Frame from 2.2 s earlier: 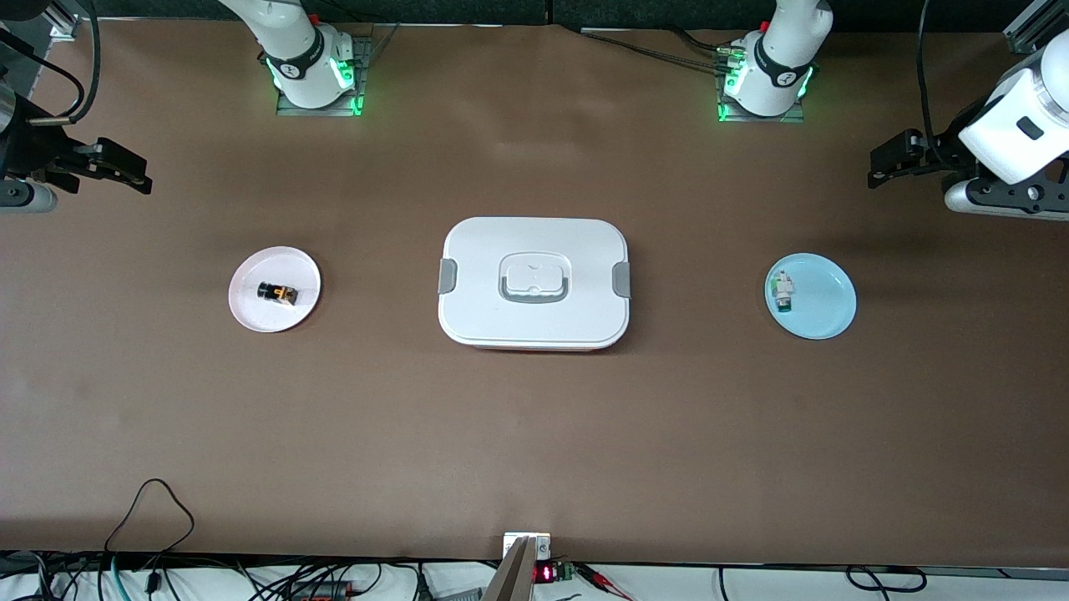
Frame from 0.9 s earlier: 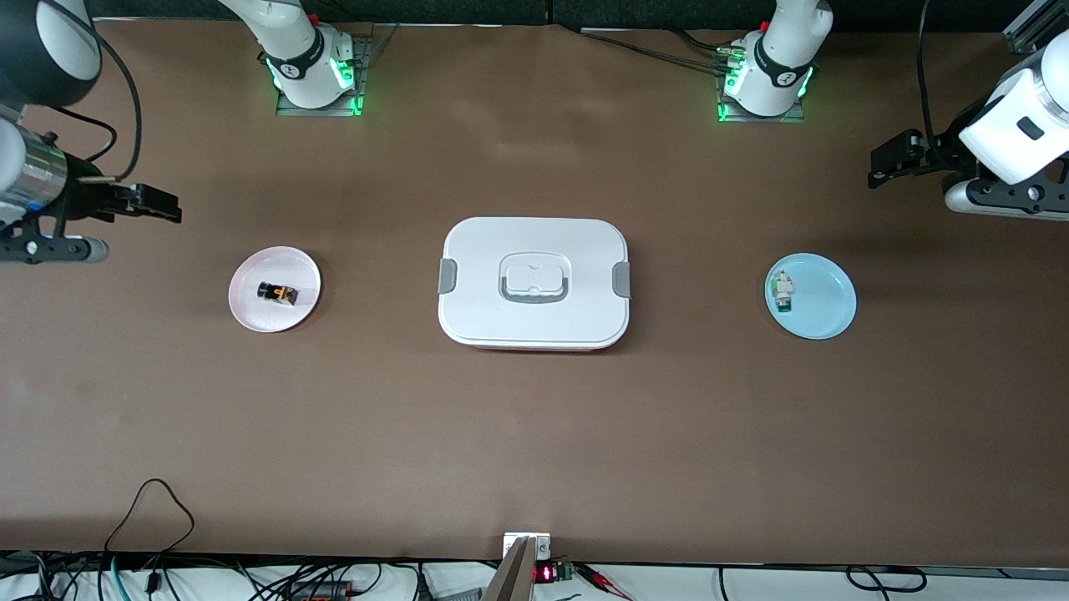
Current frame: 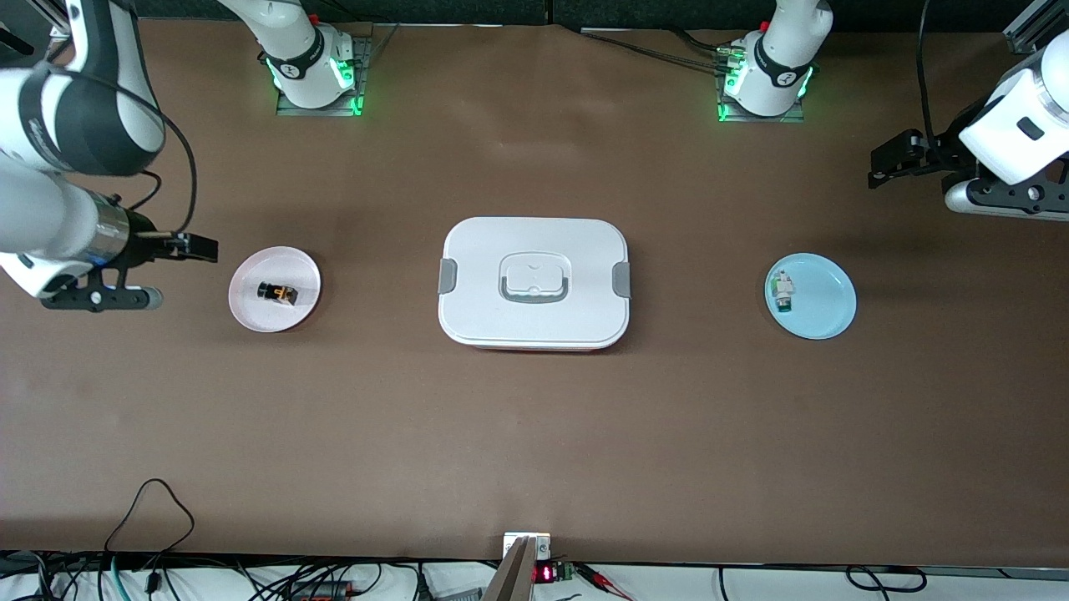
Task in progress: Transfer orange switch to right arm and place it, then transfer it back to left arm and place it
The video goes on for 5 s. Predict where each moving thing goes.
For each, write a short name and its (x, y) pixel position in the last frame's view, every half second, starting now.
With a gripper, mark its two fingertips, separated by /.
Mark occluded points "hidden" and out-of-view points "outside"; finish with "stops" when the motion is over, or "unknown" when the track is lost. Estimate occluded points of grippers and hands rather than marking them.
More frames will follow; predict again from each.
robot's right gripper: (154, 257)/(212, 258) (191, 281)/(246, 279) (218, 295)/(270, 297) (223, 300)/(271, 301) (239, 310)/(285, 311) (244, 305)/(290, 306) (249, 297)/(294, 298) (253, 291)/(297, 292) (257, 291)/(295, 292) (257, 295)/(291, 295) (234, 310)/(274, 306)

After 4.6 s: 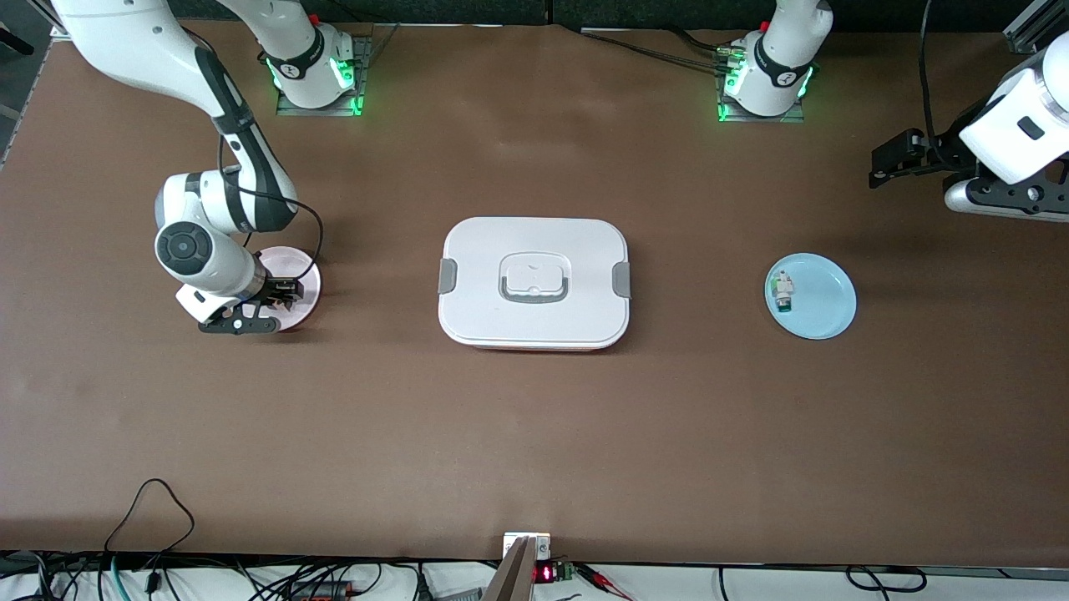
orange and black switch: (277, 292) (276, 288) (274, 284) (332, 269) (399, 252) (456, 240) (503, 239) (548, 238) (579, 234) (592, 234) (593, 235)
robot's left gripper: (872, 182)/(940, 189) (872, 182)/(940, 189) (874, 194)/(942, 201) (874, 194)/(942, 201) (872, 190)/(940, 197) (820, 149)/(876, 164) (758, 136)/(798, 161) (717, 152)/(739, 175) (684, 208)/(690, 213) (642, 229)/(638, 220) (600, 224)/(600, 215)
robot's right gripper: (255, 298)/(290, 298) (229, 309)/(270, 304) (237, 297)/(282, 281) (337, 269)/(375, 236) (397, 271)/(416, 223) (456, 266)/(461, 214) (510, 281)/(512, 229) (553, 264)/(555, 210) (590, 255)/(594, 202) (599, 258)/(606, 206) (598, 260)/(606, 207)

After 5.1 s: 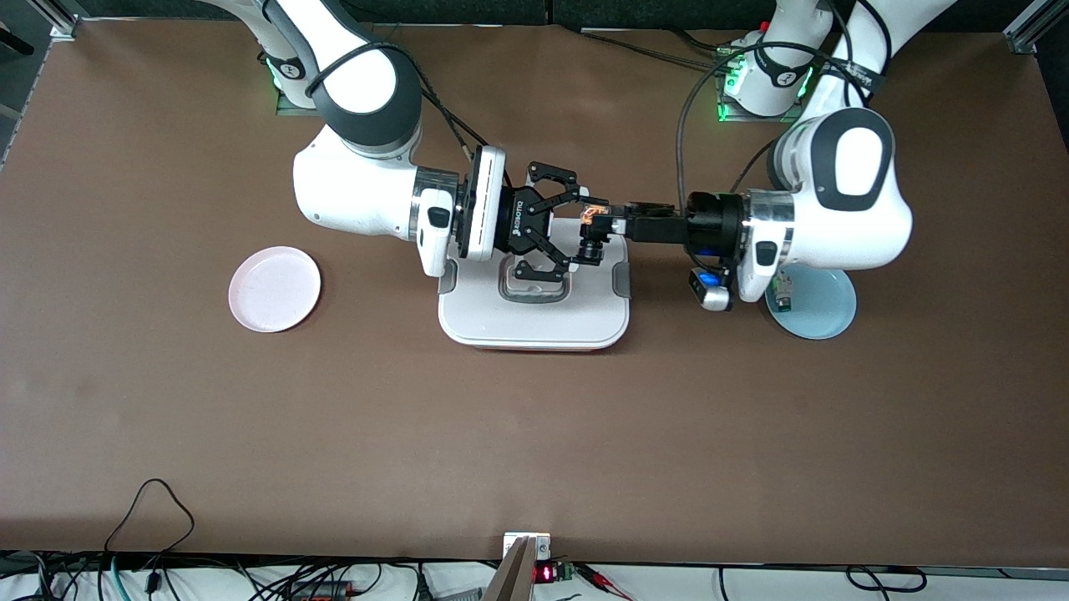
orange and black switch: (593, 235) (592, 238) (591, 239) (592, 240) (594, 241) (597, 243) (627, 244) (679, 244) (747, 249) (810, 265) (832, 275)
robot's left gripper: (590, 223)/(592, 213) (583, 221)/(585, 215) (581, 220)/(582, 220) (581, 220)/(582, 220) (582, 221)/(583, 221) (582, 221)/(583, 221) (609, 227)/(612, 230) (669, 220)/(677, 230) (763, 225)/(770, 240) (836, 245)/(839, 262) (844, 268)/(845, 284)
robot's right gripper: (598, 260)/(606, 207) (598, 261)/(605, 209) (596, 265)/(604, 213) (597, 265)/(605, 213) (593, 270)/(604, 202) (593, 270)/(604, 202) (591, 268)/(602, 200) (537, 286)/(555, 218) (419, 334)/(445, 271) (369, 323)/(403, 277) (321, 265)/(366, 247)

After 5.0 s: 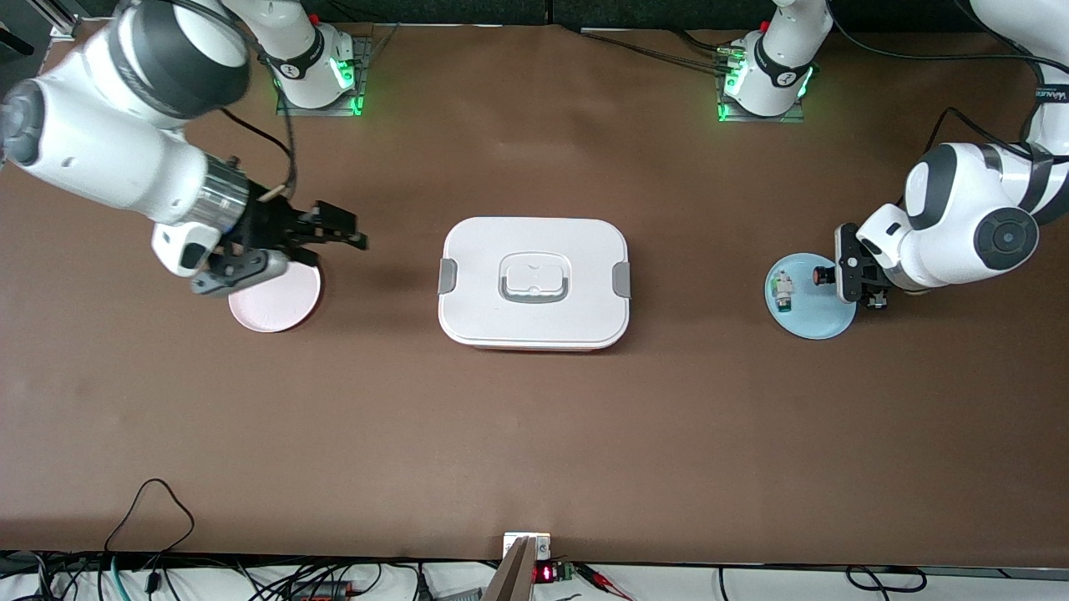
orange and black switch: (832, 275) (833, 281) (823, 292) stops
robot's left gripper: (844, 268)/(845, 284) (844, 274)/(845, 290) (832, 287)/(833, 301) (828, 291)/(830, 305) (830, 281)/(835, 314) (863, 276)/(882, 318) (886, 257)/(925, 297) (907, 236)/(965, 257) (920, 201)/(983, 216) (918, 192)/(982, 205) (878, 184)/(944, 199)
robot's right gripper: (319, 264)/(364, 247) (205, 207)/(267, 199) (101, 200)/(171, 203) (77, 239)/(143, 246) (74, 241)/(140, 248) (70, 244)/(135, 251) (79, 230)/(143, 235) (70, 220)/(135, 224) stops

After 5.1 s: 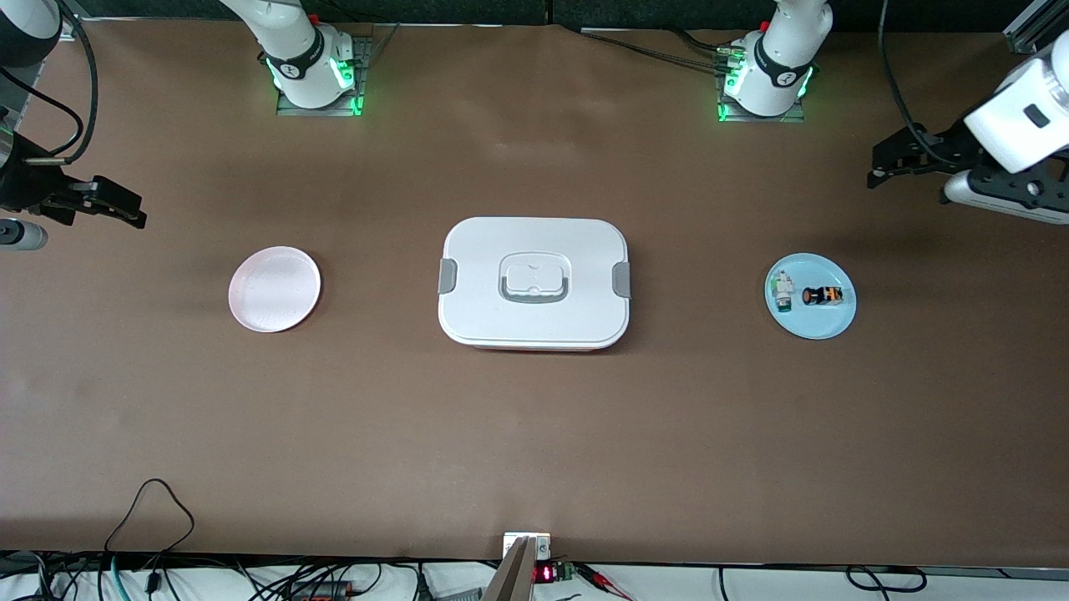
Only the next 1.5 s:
robot's left gripper: (870, 183)/(936, 197) (903, 185)/(970, 199) stops

